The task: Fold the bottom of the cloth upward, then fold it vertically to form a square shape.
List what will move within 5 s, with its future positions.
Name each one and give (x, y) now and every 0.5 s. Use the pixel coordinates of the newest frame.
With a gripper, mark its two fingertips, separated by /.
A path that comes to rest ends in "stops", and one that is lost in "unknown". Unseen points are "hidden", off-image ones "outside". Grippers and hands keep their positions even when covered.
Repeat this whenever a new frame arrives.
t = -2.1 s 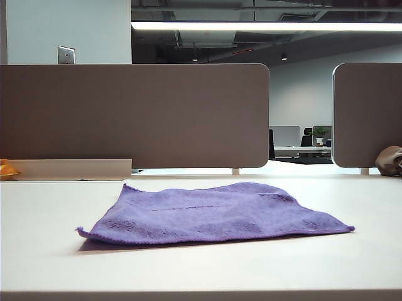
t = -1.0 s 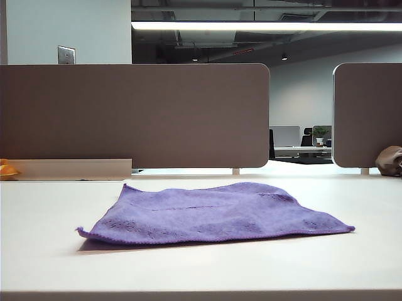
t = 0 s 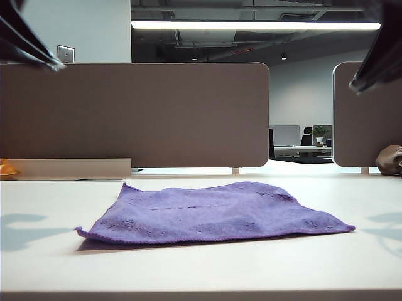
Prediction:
robot's left gripper: (56, 73)/(60, 65) (65, 107)/(71, 97) (48, 173)/(63, 156) (41, 205)/(57, 188) (58, 210)/(73, 193) (71, 234)/(87, 218) (72, 246)/(89, 229) (82, 251)/(98, 233) (85, 251)/(102, 234) stops
robot's right gripper: (350, 86)/(353, 89) (328, 132)/(335, 139) (331, 163)/(341, 171) (341, 198)/(353, 206) (340, 208)/(352, 215) (339, 217)/(350, 225) (335, 215)/(346, 223) (334, 215)/(345, 222) (334, 219)/(346, 226) (329, 225)/(340, 233) (334, 230)/(337, 233)

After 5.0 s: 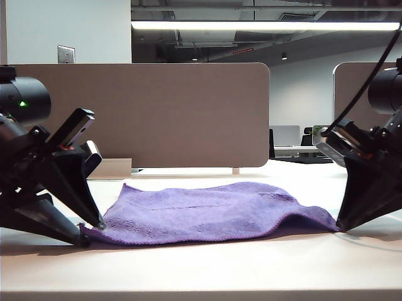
purple cloth: (206, 212) (206, 213) (206, 212) (205, 211) (200, 206) (192, 187) (192, 186) (188, 173) (177, 172) (173, 173) (174, 171)
robot's left gripper: (87, 252)/(103, 234) (89, 250)/(99, 239) (99, 238)/(106, 230) (112, 190)/(114, 186) (119, 172)/(121, 168) (136, 134)/(137, 130) (136, 133)/(138, 130) (141, 111)/(142, 107) (119, 111)/(120, 108) stops
robot's right gripper: (334, 231)/(337, 233) (334, 232)/(335, 233) (326, 221)/(327, 222) (323, 200)/(323, 201) (312, 165)/(313, 166) (297, 142)/(297, 143) (314, 174)/(341, 195) (309, 180)/(336, 202) (302, 171)/(321, 192) (284, 157)/(301, 184) (278, 155)/(292, 187)

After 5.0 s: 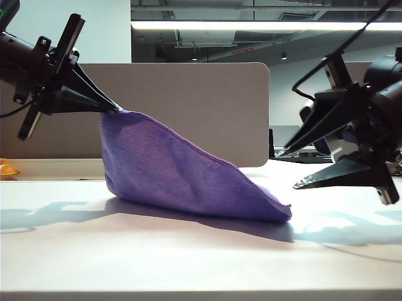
purple cloth: (173, 172) (178, 166) (174, 167) (166, 179) (168, 176) stops
robot's left gripper: (117, 112)/(119, 109) (121, 98)/(122, 95) (120, 95)/(122, 93) (119, 117)/(121, 114) (123, 109)/(124, 106) stops
robot's right gripper: (276, 155)/(290, 186) (289, 170)/(304, 204) (277, 151)/(288, 184) (256, 158)/(268, 192) (254, 186)/(270, 220) (253, 174)/(264, 199) (272, 184)/(289, 205) (242, 195)/(269, 212) (244, 203)/(272, 208) (223, 209)/(252, 208) (228, 220)/(250, 214)

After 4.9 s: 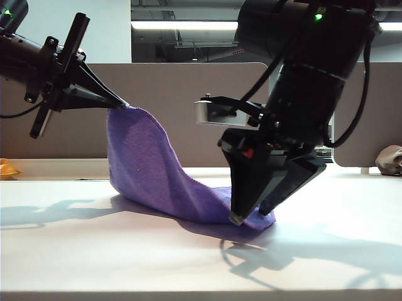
robot's right gripper: (226, 221)/(253, 215) (225, 192)/(231, 191) (233, 192)/(240, 190) (235, 166)/(242, 165) (219, 174)/(241, 173) (197, 176)/(224, 174) (197, 194)/(224, 190) (212, 206)/(221, 203) (226, 204)/(231, 202) (221, 157)/(224, 156) (212, 168)/(225, 165)

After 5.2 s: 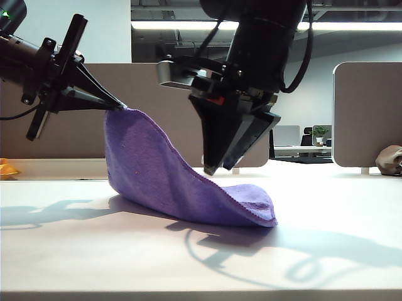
purple cloth: (169, 177) (170, 177) (172, 177) (174, 176) (177, 173) (179, 171) (177, 171) (177, 171) (177, 173) (179, 169) (180, 176)
robot's left gripper: (122, 110)/(124, 107) (121, 110)/(123, 107) (122, 110)/(123, 107) (122, 109)/(124, 106) (122, 109)/(124, 106) (122, 110)/(123, 107) (118, 115)/(119, 112) (113, 119)/(114, 117) (120, 126)/(122, 124) (128, 122)/(129, 119) (130, 146)/(132, 144)
robot's right gripper: (202, 172)/(220, 168) (199, 185)/(217, 181) (208, 206)/(213, 204) (219, 201)/(220, 200) (220, 183)/(221, 183) (216, 170)/(217, 170) (220, 165)/(221, 165) (222, 151)/(223, 151) (223, 154)/(223, 154) (234, 154)/(235, 153) (234, 165)/(235, 165)

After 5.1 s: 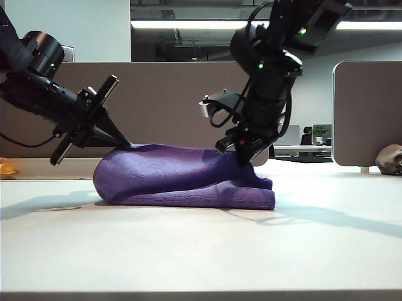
purple cloth: (180, 177) (179, 178) (182, 185) (185, 193) (185, 193) (185, 193) (185, 193) (185, 194) (185, 193) (187, 190) (190, 190)
robot's left gripper: (131, 147)/(132, 145) (138, 137)/(140, 134) (133, 146)/(143, 133) (139, 139)/(141, 136) (143, 128)/(144, 126) (145, 119)/(146, 117) (139, 103)/(141, 101) (137, 109)/(139, 107) (131, 114)/(132, 112) (99, 125)/(101, 124) (95, 136)/(96, 135)
robot's right gripper: (233, 168)/(234, 167) (227, 161)/(227, 161) (226, 167)/(240, 160) (227, 166)/(233, 163) (226, 174)/(229, 173) (227, 185)/(228, 185) (229, 196)/(230, 196) (232, 208)/(233, 208) (228, 206)/(237, 205) (229, 173)/(238, 172) (232, 177)/(241, 177)

